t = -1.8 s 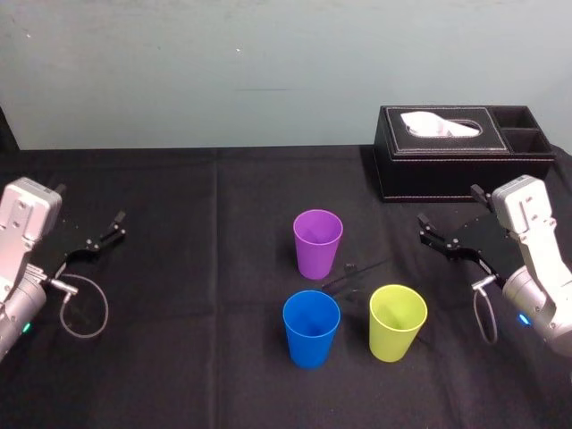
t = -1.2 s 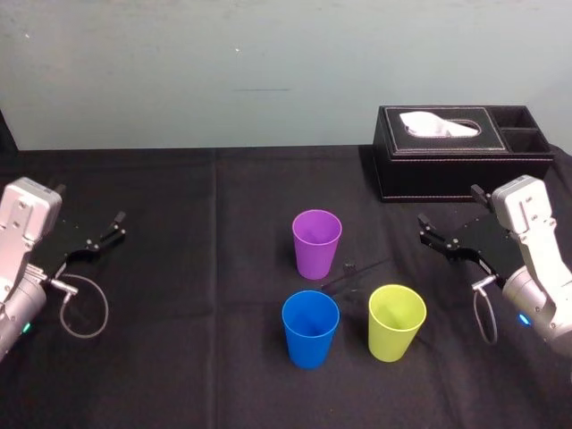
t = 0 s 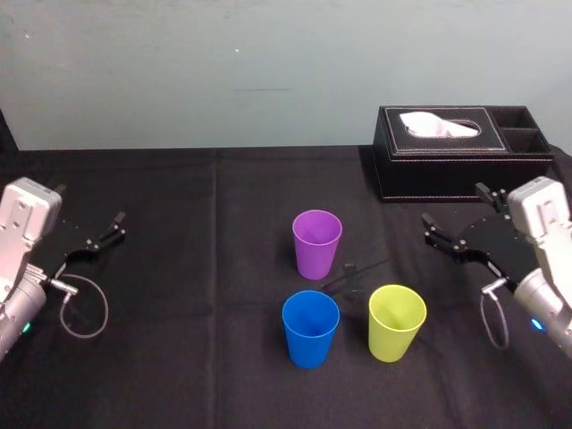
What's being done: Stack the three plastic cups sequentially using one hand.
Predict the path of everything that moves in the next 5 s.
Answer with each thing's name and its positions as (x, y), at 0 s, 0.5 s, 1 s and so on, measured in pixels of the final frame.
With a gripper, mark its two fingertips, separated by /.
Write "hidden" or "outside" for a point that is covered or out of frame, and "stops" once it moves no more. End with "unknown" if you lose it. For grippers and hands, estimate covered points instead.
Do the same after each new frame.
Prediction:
robot's right gripper: (421, 212)/(471, 185) (448, 220)/(497, 189) (456, 272)/(497, 233) (436, 333)/(470, 287) (418, 354)/(450, 308) (407, 350)/(438, 305) (400, 347)/(430, 303) (389, 339)/(419, 296) (378, 334)/(407, 292) (368, 334)/(396, 291) (371, 328)/(394, 295)

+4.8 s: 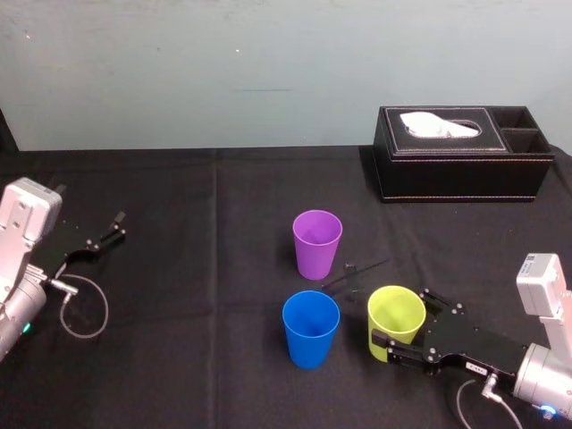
lime green plastic cup: (394, 323) (402, 303) (409, 283) (416, 263) (389, 221) (359, 209) (333, 204) (325, 201) (322, 201) (321, 205) (319, 211)
robot's right gripper: (369, 331)/(395, 293) (372, 326)/(393, 295) (374, 319)/(396, 288) (391, 263)/(418, 235) (365, 214)/(394, 188) (323, 204)/(352, 181) (308, 200)/(336, 176) (298, 198)/(327, 174) (296, 198)/(325, 174) (297, 201)/(325, 178) (295, 210)/(322, 186)

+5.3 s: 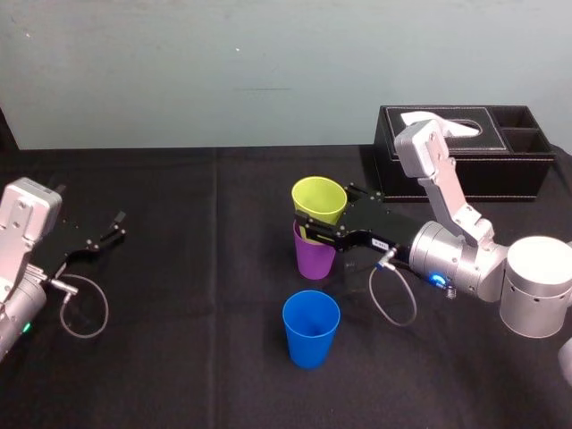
lime green plastic cup: (318, 213) (318, 226) (317, 236) stops
robot's right gripper: (295, 211)/(322, 187) (291, 215)/(328, 184) (295, 216)/(331, 183) (335, 244)/(368, 205) (363, 299)/(391, 253) (346, 347)/(370, 298) (325, 357)/(348, 306) (309, 354)/(331, 304) (290, 345)/(314, 296) (286, 342)/(308, 298) (288, 337)/(305, 301)

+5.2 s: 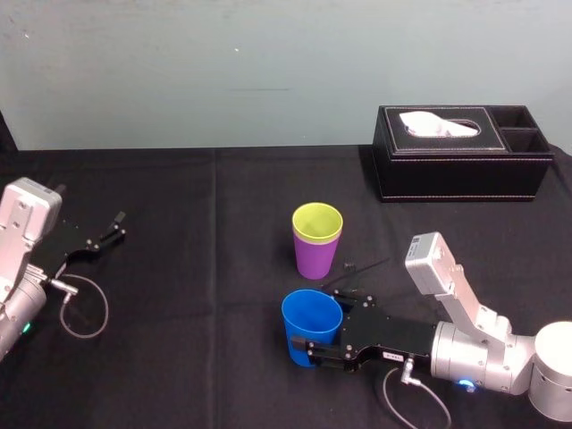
blue plastic cup: (310, 326) (328, 293) (347, 227) (333, 191) (322, 190) (320, 191) (317, 196) (317, 201) (318, 230) stops
robot's right gripper: (288, 336)/(305, 301) (305, 301)/(325, 267) (321, 234)/(346, 202) (308, 195)/(334, 166) (297, 194)/(322, 167) (297, 194)/(322, 167) (293, 197)/(318, 172) (294, 203)/(319, 178) (290, 208)/(324, 174) (290, 208)/(324, 173) (330, 196)/(367, 164)

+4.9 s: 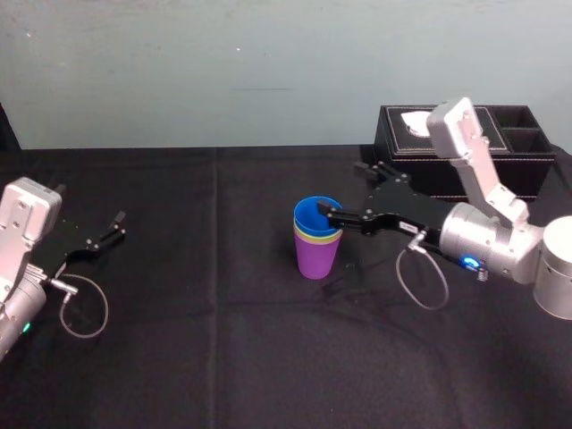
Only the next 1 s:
robot's right gripper: (315, 200)/(350, 167) (373, 198)/(411, 171) (391, 212)/(430, 188)

